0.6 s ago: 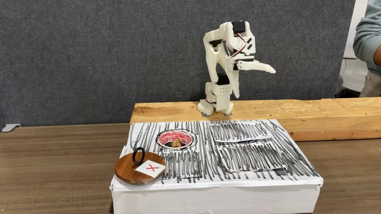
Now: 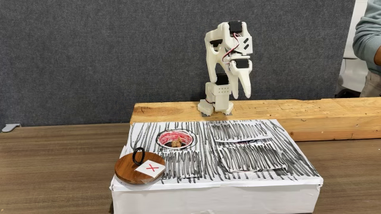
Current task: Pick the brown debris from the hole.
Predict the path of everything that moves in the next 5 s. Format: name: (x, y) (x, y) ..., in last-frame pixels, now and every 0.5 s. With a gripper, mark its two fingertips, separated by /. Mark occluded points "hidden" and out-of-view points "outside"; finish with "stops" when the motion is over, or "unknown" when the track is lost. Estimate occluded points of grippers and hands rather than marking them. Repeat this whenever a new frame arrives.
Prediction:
brown debris piece: (176, 143) (176, 143) (176, 143) (176, 143) (176, 143) (176, 143) (176, 143) (180, 140) (182, 128) (174, 108) (215, 78)
white robot gripper: (248, 97)/(236, 98) (211, 99)/(212, 101) (174, 101)/(189, 103) (167, 128)/(184, 124) (163, 139)/(182, 132) (165, 145)/(184, 137) (166, 147)/(185, 142) (173, 146)/(185, 142) (180, 136)/(183, 133) (172, 117)/(176, 114) (216, 89)/(216, 87)

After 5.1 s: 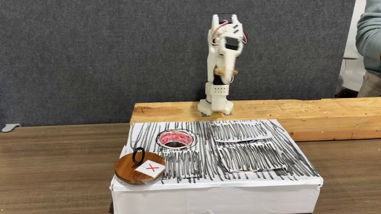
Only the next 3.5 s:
brown debris piece: (226, 72) (234, 85) (241, 96) (245, 107) (257, 140) stops
white robot gripper: (227, 83)/(226, 81) (238, 95)/(235, 93) (247, 104)/(242, 103) (255, 101)/(243, 104) (273, 90)/(244, 105) stops

